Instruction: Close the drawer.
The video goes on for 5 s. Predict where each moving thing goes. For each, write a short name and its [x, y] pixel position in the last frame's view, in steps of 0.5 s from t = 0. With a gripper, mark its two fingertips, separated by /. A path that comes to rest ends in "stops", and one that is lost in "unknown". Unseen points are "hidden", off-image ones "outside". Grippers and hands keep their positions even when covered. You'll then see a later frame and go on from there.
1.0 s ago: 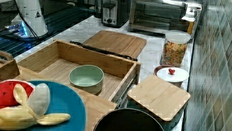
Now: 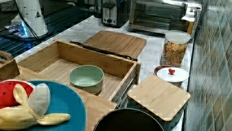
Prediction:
wooden drawer with black handle: [80, 74] [80, 74] [80, 74] [80, 74] [80, 74] [79, 75] [74, 78] [67, 85] [57, 94] [47, 103] [41, 109]
green bowl: [86, 80] [86, 80] [86, 80] [86, 80] [86, 80] [86, 80] [81, 84] [75, 90] hidden hidden hidden
black robot gripper: outside [122, 16]/[125, 17] [121, 30]/[124, 31] [118, 40]/[121, 41] [113, 48]/[116, 48] [108, 54]/[111, 55] [100, 57]/[103, 58] [94, 63]/[97, 64] [85, 71]/[88, 72] [77, 79]/[80, 80] [71, 84]/[75, 85]

